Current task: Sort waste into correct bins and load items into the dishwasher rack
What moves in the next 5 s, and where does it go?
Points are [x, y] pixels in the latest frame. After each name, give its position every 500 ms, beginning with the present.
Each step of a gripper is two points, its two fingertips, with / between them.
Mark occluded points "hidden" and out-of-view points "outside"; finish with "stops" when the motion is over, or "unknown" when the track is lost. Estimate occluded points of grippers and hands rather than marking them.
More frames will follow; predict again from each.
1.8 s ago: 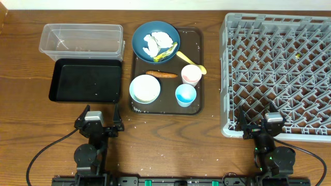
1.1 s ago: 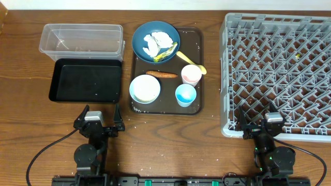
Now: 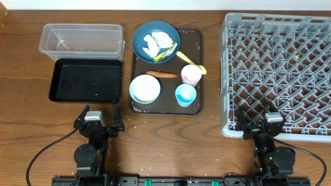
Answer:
robot's left gripper: [88, 106]/[116, 105] [88, 106]/[116, 105] [88, 106]/[116, 105] [88, 106]/[116, 105] [88, 106]/[116, 105] [92, 104]/[119, 104] [87, 85]/[118, 89] [108, 38]/[136, 42] [137, 31]/[160, 35] [151, 35]/[172, 40] [148, 43]/[169, 46]
robot's right gripper: [240, 106]/[268, 104] [240, 106]/[268, 104] [240, 106]/[268, 104] [240, 106]/[268, 104] [240, 106]/[268, 104] [243, 102]/[274, 97] [250, 89]/[285, 81] [245, 64]/[278, 56] [240, 65]/[271, 57] [237, 70]/[266, 62] [236, 73]/[265, 66]

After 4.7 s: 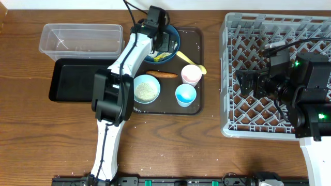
crumpled white napkin: [157, 43] [158, 43] [158, 32] [158, 20] [110, 28] [100, 44] hidden hidden [100, 45] stops
yellow-green snack wrapper: [165, 53] [166, 54] [162, 53] [157, 52] [157, 52] [157, 52] [157, 52] [157, 53] [156, 55] [143, 53] [124, 47]
robot's left gripper: [149, 42]/[170, 45] [149, 45]/[169, 48] [159, 47]/[159, 47] [146, 16]/[147, 16] [100, 27]/[100, 27] [90, 41]/[100, 36] [96, 40]/[111, 33] [142, 33]/[161, 32] [143, 50]/[160, 46] [151, 49]/[152, 48] [149, 28]/[150, 28]

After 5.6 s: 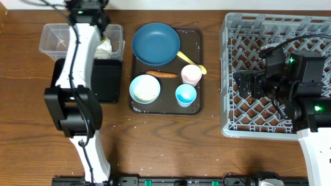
yellow-green snack wrapper: [100, 39] [101, 43] [102, 48] hidden hidden hidden [102, 48] stops
light blue bowl: [145, 89] [145, 89] [145, 89] [145, 89] [145, 89] [145, 89] [145, 89] [145, 89] [145, 89] [141, 89] [123, 85]
white rice: [146, 91] [146, 91] [146, 91] [146, 91] [146, 91] [146, 91] [146, 91] [146, 91] [146, 91] [142, 91] [123, 86]
robot's left gripper: [87, 27]/[87, 27] [79, 37]/[86, 26] [84, 31]/[97, 19] [112, 52]/[130, 47] [133, 73]/[152, 73] [144, 88]/[159, 91] [152, 91]/[163, 95] [157, 90]/[163, 92] [159, 94]/[161, 94] [157, 95]/[158, 95] [136, 77]/[137, 77]

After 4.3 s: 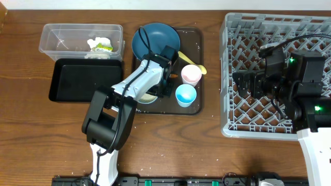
light blue bowl: [145, 89] [136, 88] [103, 79] [89, 75] [88, 69] [88, 64] [88, 65] [88, 66] [89, 68] [92, 69] [95, 66]
white rice: [146, 91] [137, 90] [102, 81] [86, 80] [89, 84] [93, 86] stops
robot's left gripper: [159, 94]/[159, 94] [149, 87]/[150, 87] [113, 69]/[114, 69] [90, 65]/[91, 64] [92, 58]/[92, 57] [84, 54]/[83, 54] [83, 54]/[83, 54] [84, 56]/[84, 55] [84, 56]/[84, 55] [89, 57]/[89, 57] [89, 54]/[89, 53]

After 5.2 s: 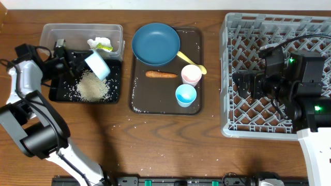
light blue bowl: [97, 65] [118, 74] [139, 82] [146, 87] [148, 90] stops
light blue cup: [186, 95] [186, 95] [186, 95] [186, 95] [186, 95] [186, 95] [186, 95] [186, 95] [186, 95] [185, 94] [179, 82]
robot's left gripper: [94, 53]/[94, 53] [120, 59]/[120, 59] [156, 80]/[156, 80] [160, 88]/[161, 88] [158, 91]/[166, 92] [158, 80]/[172, 83] [167, 89]/[180, 93] [171, 91]/[180, 94] [174, 90]/[181, 92] [177, 93]/[178, 93] [166, 76]/[167, 76]
robot's right gripper: [233, 76]/[260, 70] [233, 75]/[260, 69] [233, 76]/[260, 70] [232, 76]/[259, 70] [232, 76]/[259, 70] [232, 76]/[259, 70] [232, 75]/[258, 70] [231, 75]/[258, 70] [231, 75]/[257, 70] [231, 76]/[257, 70] [228, 67]/[253, 60]

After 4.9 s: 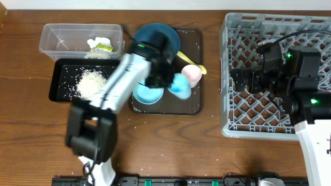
light blue cup: [179, 86] [178, 66] [179, 51] [183, 54] [191, 57] [237, 68] [255, 79] [255, 91] [255, 103] stops
robot's left gripper: [169, 84]/[170, 84] [165, 56]/[165, 56] [171, 56]/[171, 56] [176, 58]/[176, 58] [175, 59]/[176, 57] [169, 60]/[171, 59] [143, 72]/[148, 71] [140, 73]/[145, 72] [140, 73]/[145, 72] [146, 72]/[157, 70] [169, 69]/[187, 72]
robot's right gripper: [230, 71]/[257, 65] [213, 58]/[229, 46] [195, 61]/[203, 44] [179, 63]/[183, 50] [183, 60]/[186, 51] [234, 61]/[244, 62] [262, 85]/[277, 89] [256, 96]/[270, 100] [250, 99]/[269, 104] [253, 84]/[275, 90] [252, 80]/[275, 85]

